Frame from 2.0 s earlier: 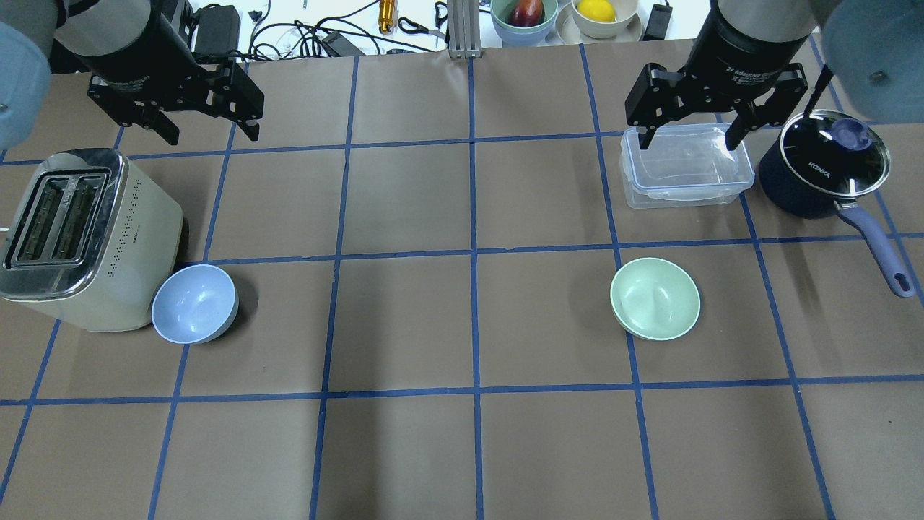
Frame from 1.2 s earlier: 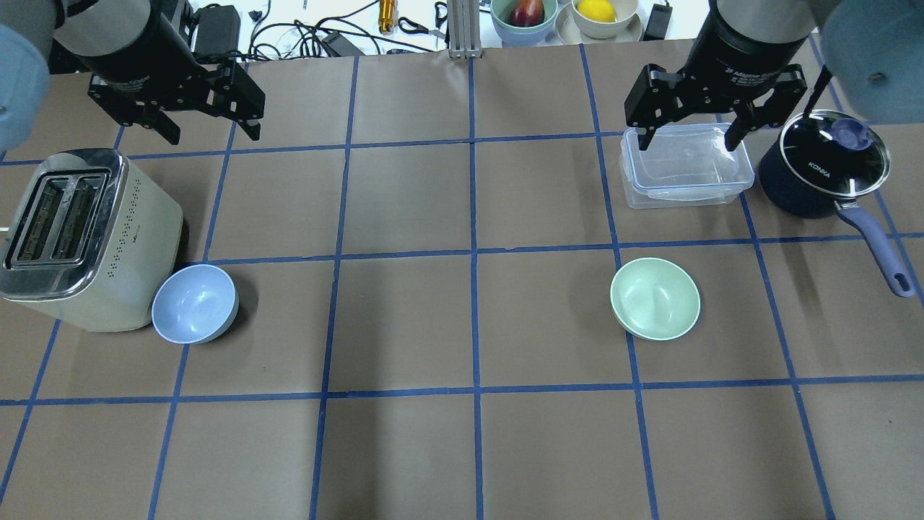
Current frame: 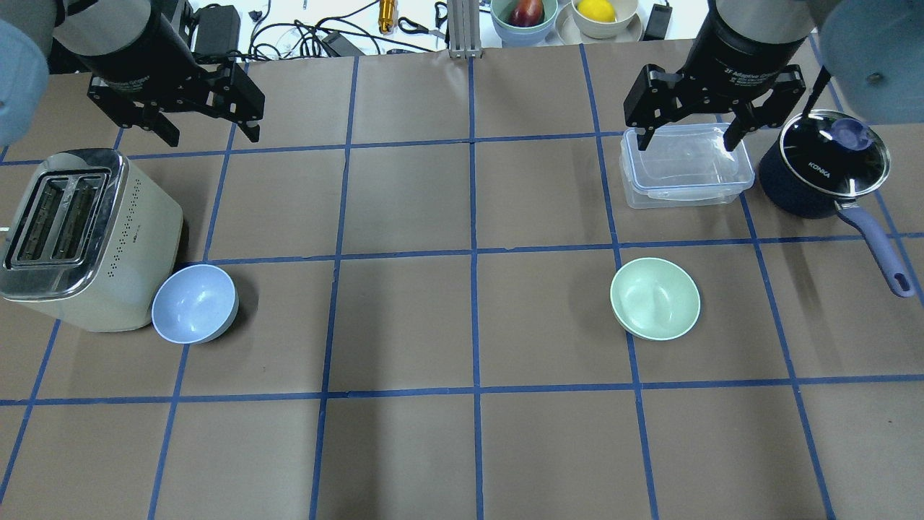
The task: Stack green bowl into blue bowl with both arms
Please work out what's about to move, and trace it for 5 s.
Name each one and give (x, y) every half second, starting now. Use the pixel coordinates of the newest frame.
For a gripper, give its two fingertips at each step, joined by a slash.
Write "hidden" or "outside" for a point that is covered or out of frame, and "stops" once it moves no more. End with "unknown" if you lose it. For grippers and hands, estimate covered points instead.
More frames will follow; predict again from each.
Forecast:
blue bowl: (195, 303) (195, 303) (195, 303) (195, 303) (195, 303) (196, 307) (202, 313) (226, 286) (354, 253) (417, 228) (441, 229)
robot's left gripper: (180, 141)/(254, 136) (180, 152)/(254, 147) (172, 207)/(240, 200) (203, 284)/(259, 278) (220, 310)/(272, 305) (219, 318)/(263, 316) (243, 318)/(248, 318) (267, 284)/(270, 284) (397, 238)/(400, 237) (457, 212)/(460, 210) (479, 215)/(481, 214)

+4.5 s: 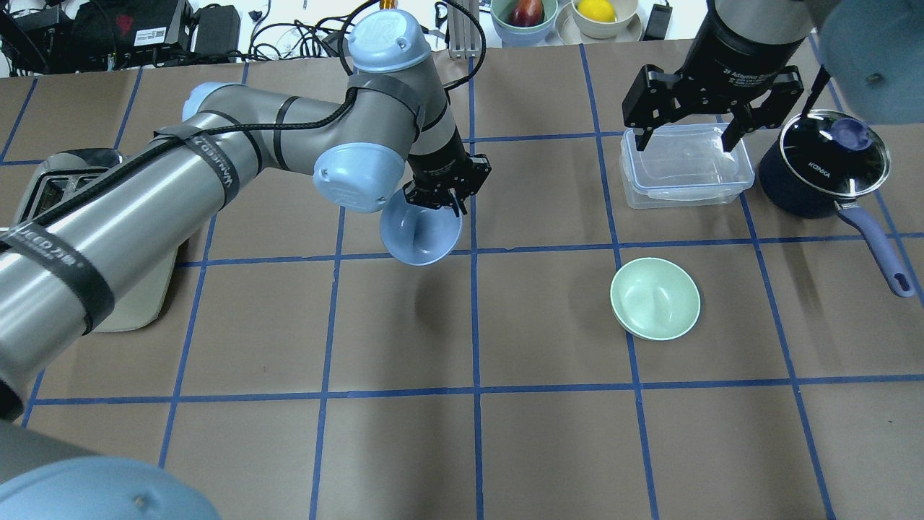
blue bowl: (420, 227) (442, 229) (465, 230) (476, 233) stops
green bowl: (655, 299) (655, 299) (655, 299) (655, 299) (655, 299) (622, 273) (568, 231) (515, 190) (501, 202) (488, 215) (476, 227)
robot's left gripper: (458, 211)/(461, 210) (480, 215)/(483, 214) (497, 222)/(499, 221) (463, 203)/(503, 187) (338, 163)/(398, 155) (195, 144)/(263, 149) (172, 135)/(245, 139) (164, 142)/(238, 142) (161, 142)/(237, 140) stops
robot's right gripper: (644, 143)/(723, 144) (646, 148)/(725, 149) (658, 212)/(728, 212) (667, 273)/(726, 276) (674, 300)/(715, 303) (690, 303)/(694, 303) (657, 249)/(660, 250) (559, 201)/(562, 202) (510, 220)/(513, 220) (517, 224)/(525, 225) (509, 198)/(552, 203)

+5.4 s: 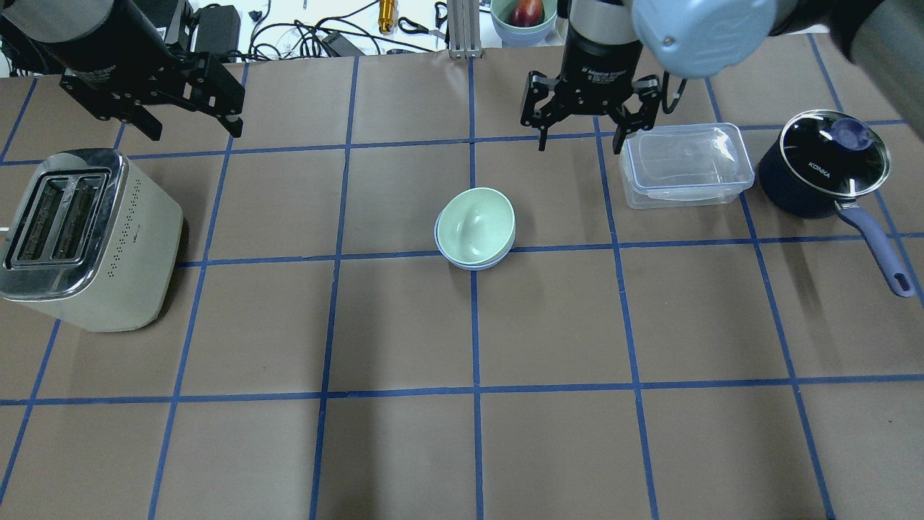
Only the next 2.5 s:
robot's right gripper: (548, 145)/(615, 148) (591, 121)/(665, 116) (617, 119)/(689, 113) stops

